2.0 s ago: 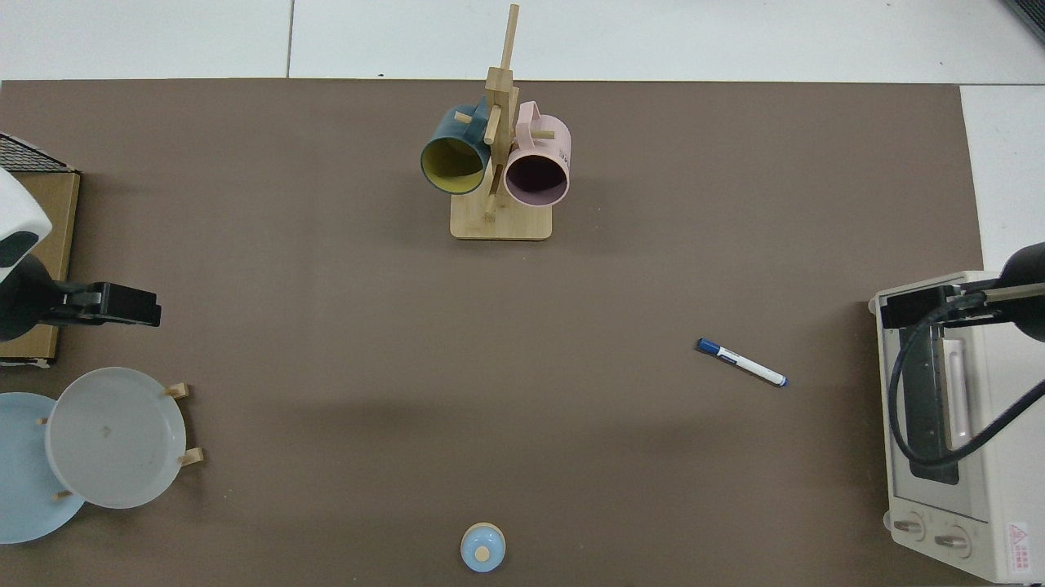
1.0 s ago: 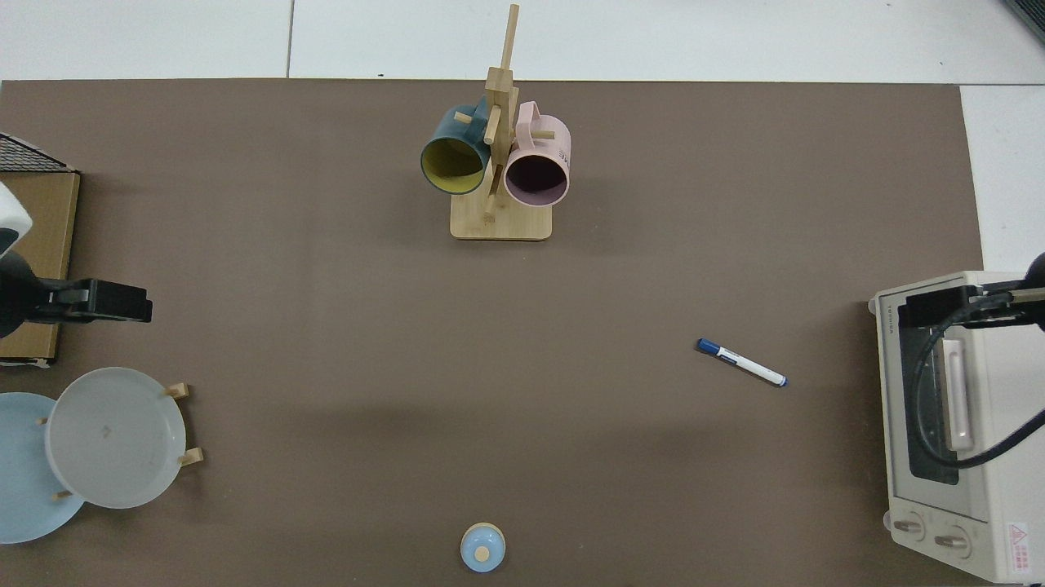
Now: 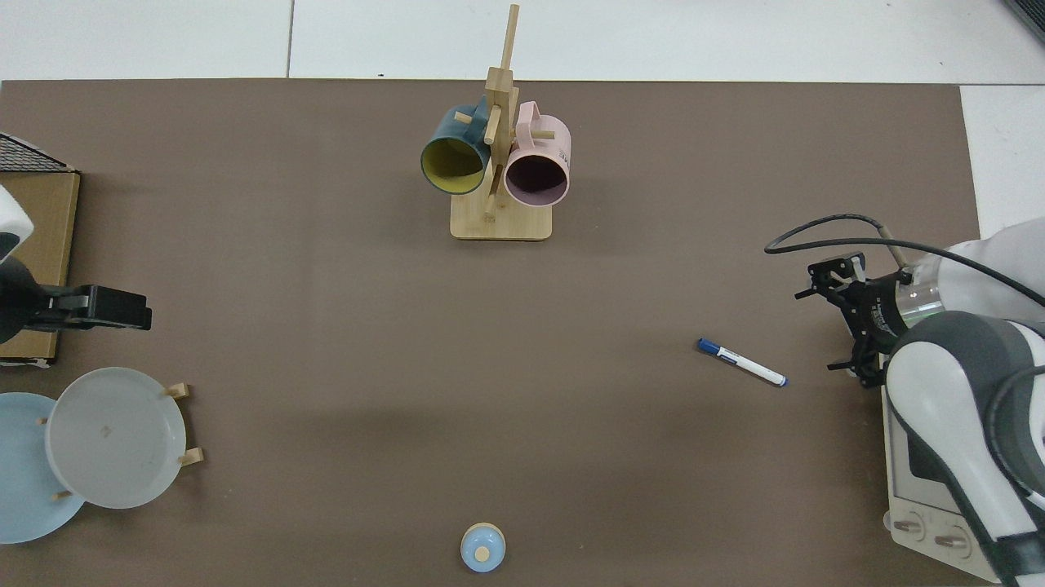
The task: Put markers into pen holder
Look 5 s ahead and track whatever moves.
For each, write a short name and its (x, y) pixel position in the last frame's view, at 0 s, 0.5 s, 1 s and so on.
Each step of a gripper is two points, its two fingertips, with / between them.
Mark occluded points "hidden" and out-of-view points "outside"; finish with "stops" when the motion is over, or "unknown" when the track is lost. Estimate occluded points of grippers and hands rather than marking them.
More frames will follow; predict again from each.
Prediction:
white marker with blue cap: (741, 362) (741, 362) (741, 362) (741, 362) (741, 362) (739, 371) (704, 351) (605, 328) (514, 330) (476, 354) (467, 368)
robot's left gripper: (145, 320)/(57, 323) (146, 320)/(57, 323) (152, 342)/(63, 344) (173, 357)/(83, 355) (236, 380)/(147, 367) (258, 394)/(171, 378) (272, 404)/(189, 384) (392, 408)/(335, 350) (454, 416)/(425, 337) (448, 404)/(440, 337) (444, 378)/(443, 364)
robot's right gripper: (832, 364)/(801, 299) (796, 380)/(784, 317) (772, 390)/(766, 333) (765, 395)/(757, 339) (759, 378)/(755, 357) (752, 373)/(750, 364) (704, 345)/(701, 334) (639, 318)/(636, 306) (506, 358)/(504, 343) (492, 369)/(490, 355) (490, 377)/(488, 362)

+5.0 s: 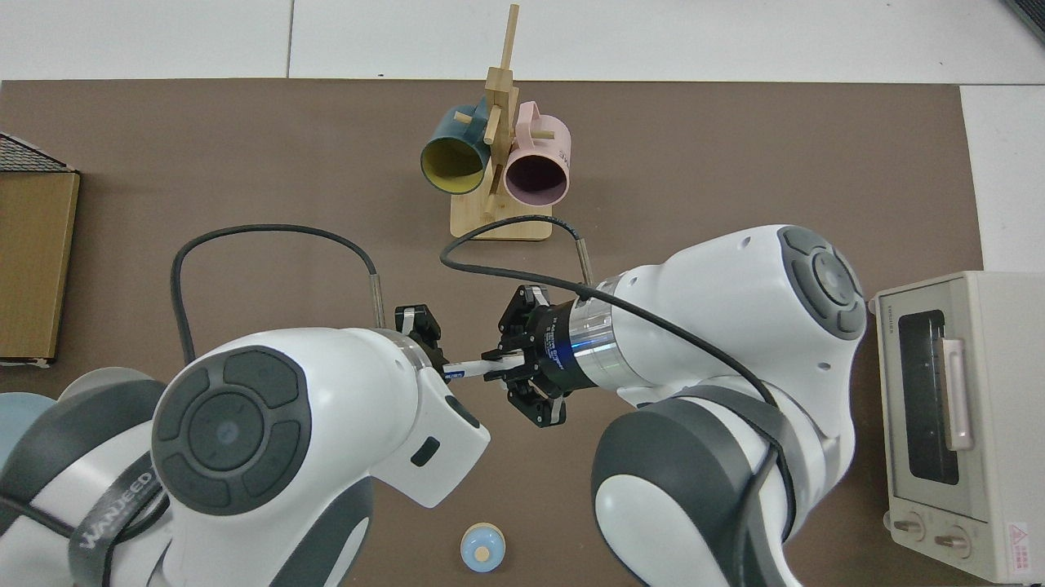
white marker with blue cap: (467, 369) (463, 368) (250, 331) (171, 326) hidden hidden hidden hidden hidden hidden hidden
robot's left gripper: (444, 378)/(443, 364) (402, 379)/(400, 365) (208, 353)/(204, 341) outside outside outside outside outside outside outside (133, 346)/(69, 314)
robot's right gripper: (491, 377)/(489, 361) (585, 391)/(568, 313) (776, 340)/(729, 273) (872, 285)/(796, 264) (897, 271)/(814, 277) (874, 281)/(793, 294) (929, 280)/(846, 286) (932, 282)/(850, 289) stops

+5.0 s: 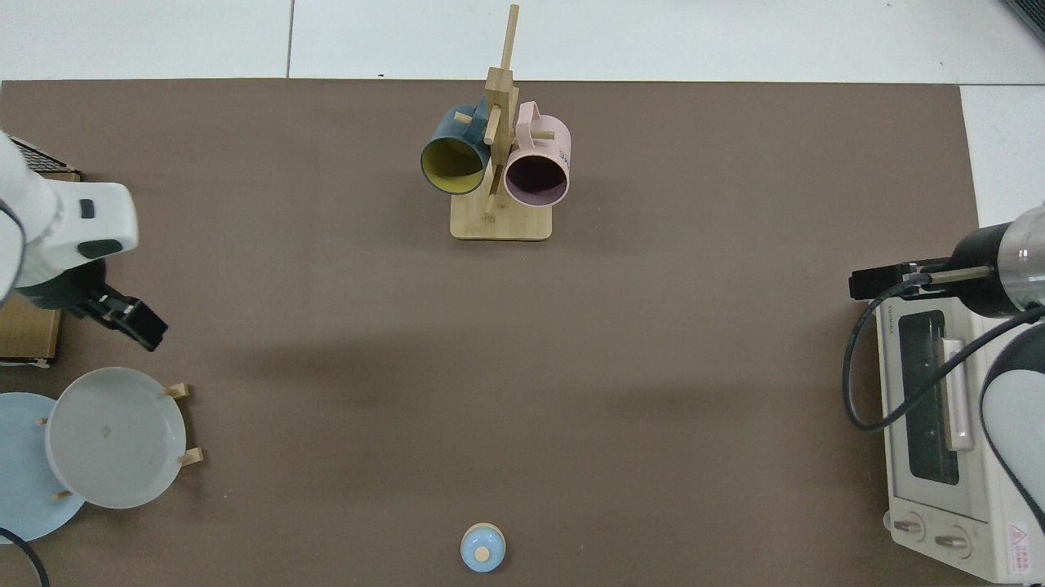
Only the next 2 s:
robot's left gripper: (142, 345)/(77, 314) (229, 317)/(155, 302) (196, 274)/(115, 263) (162, 312)/(74, 312) (173, 331)/(85, 336)

